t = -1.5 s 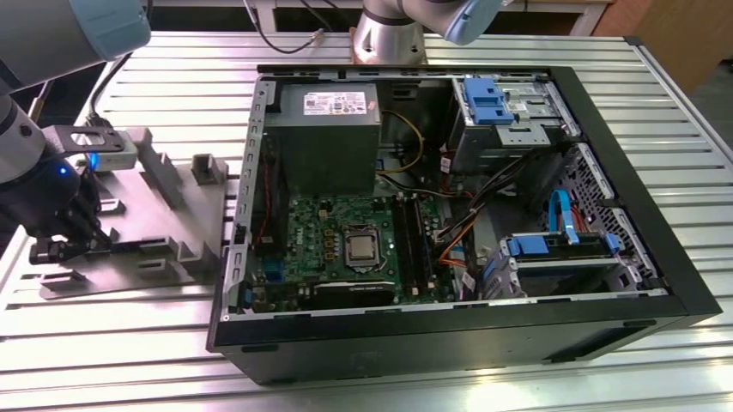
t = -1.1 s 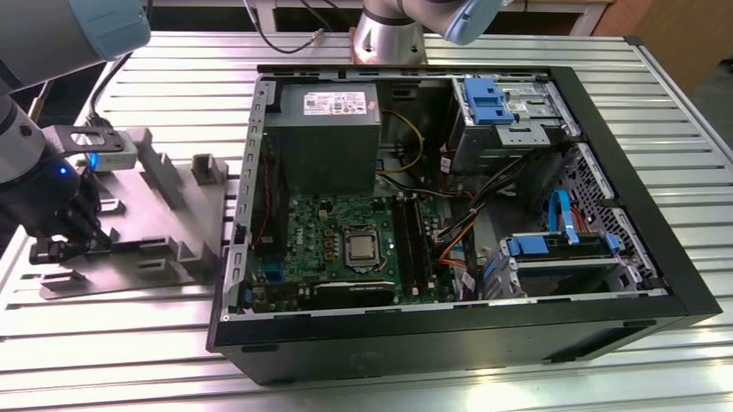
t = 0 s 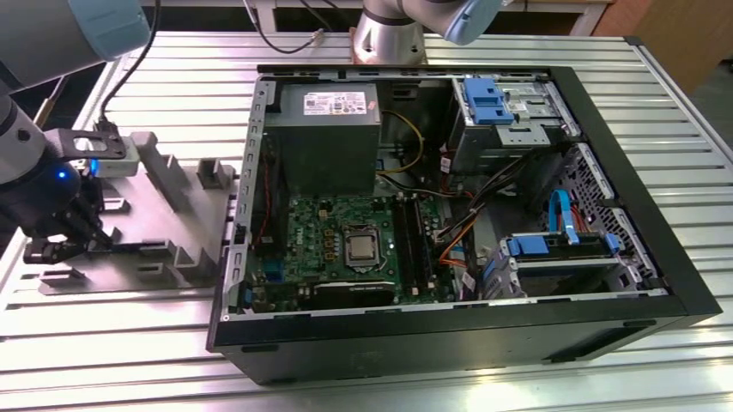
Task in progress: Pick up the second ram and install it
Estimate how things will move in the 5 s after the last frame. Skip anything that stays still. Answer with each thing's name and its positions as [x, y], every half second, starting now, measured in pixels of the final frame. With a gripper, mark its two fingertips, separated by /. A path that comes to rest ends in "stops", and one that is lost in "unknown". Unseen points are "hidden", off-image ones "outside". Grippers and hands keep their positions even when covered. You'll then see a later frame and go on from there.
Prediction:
RAM stick: [116, 248] [114, 248] [113, 247] [113, 247] [112, 246] [110, 244] [108, 243] [105, 240] [96, 234] [87, 225] [73, 213]
gripper: [98, 260]/[97, 261] [96, 258]/[96, 259] [96, 258]/[95, 259] [95, 258]/[95, 259] [95, 258]/[95, 259] [95, 258]/[95, 259] [93, 256]/[93, 257] [88, 252]/[88, 253] [80, 245]/[80, 246] [71, 237]/[71, 238] [60, 227]/[60, 228]

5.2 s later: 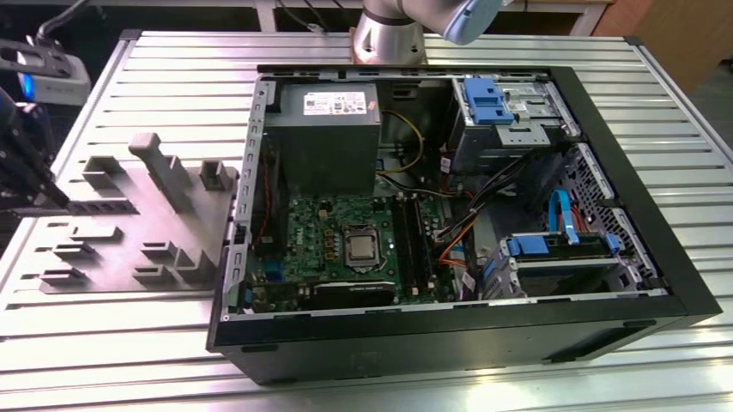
RAM stick: [68, 208] [56, 197] [45, 185] [33, 173] [16, 157] [5, 142] [0, 130] [0, 127] [0, 126] [7, 126] [26, 126]
gripper: [55, 222]/[55, 223] [42, 210]/[41, 212] [29, 199]/[28, 200] [13, 185]/[12, 186] outside outside outside outside outside outside outside

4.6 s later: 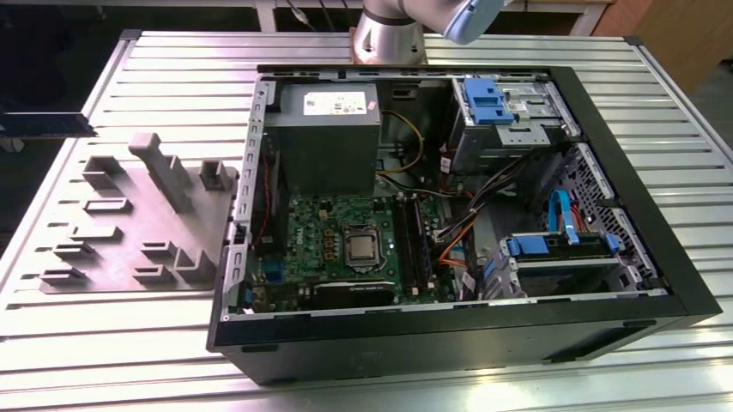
RAM stick: [9, 126] [32, 126] [62, 126] [90, 126] [117, 126] [144, 126] [172, 126] [199, 126] [225, 126] [251, 126] [277, 126]
gripper: outside [2, 134]/[1, 135] [28, 134]/[27, 135] [66, 134]/[65, 135] [95, 134]/[94, 135] [123, 133]/[122, 135] [151, 133]/[150, 134] [178, 133]/[177, 134] [205, 133]/[205, 134] [231, 133]/[231, 134] [255, 133]/[255, 134]

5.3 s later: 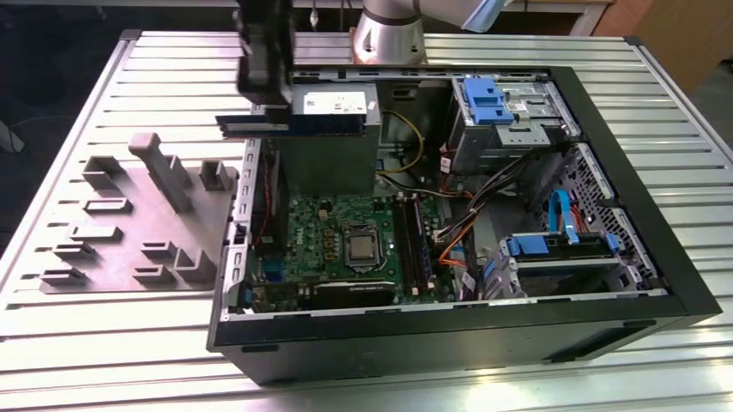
RAM stick: [292, 126] [309, 126] [324, 126] [336, 128] [349, 129] [362, 130] [374, 132] [374, 136] [374, 141] [374, 146] [375, 150]
gripper: [267, 133]/[267, 134] [291, 132]/[291, 133] [304, 133]/[304, 134] [313, 134]/[313, 135] [325, 135]/[325, 136] [346, 136]/[347, 137] [357, 137]/[357, 138] [358, 139]/[358, 140] [358, 145]/[358, 146] [358, 151]/[358, 153] [358, 156]/[358, 157]

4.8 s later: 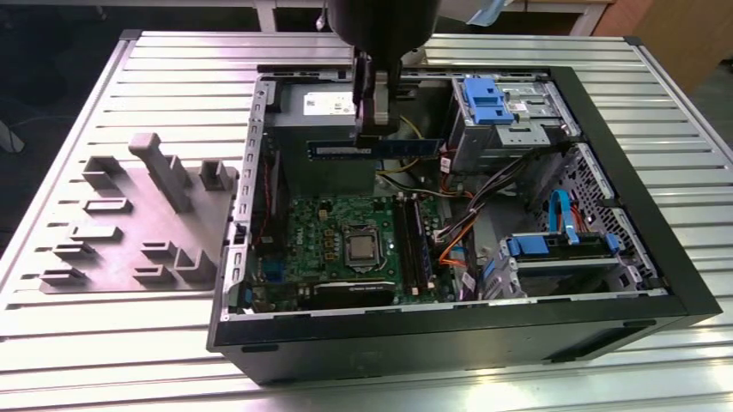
RAM stick: [374, 149] [375, 153] [375, 157] [375, 161] [377, 165] [380, 167] [384, 171] [387, 175] [389, 178] stops
gripper: [358, 155]/[358, 156] [358, 158]/[359, 159] [359, 162]/[359, 163] [360, 166]/[360, 167] [362, 169]/[362, 170] [365, 172]/[365, 173] [369, 175]/[369, 176] [373, 179]/[373, 180] [375, 184]/[375, 185] stops

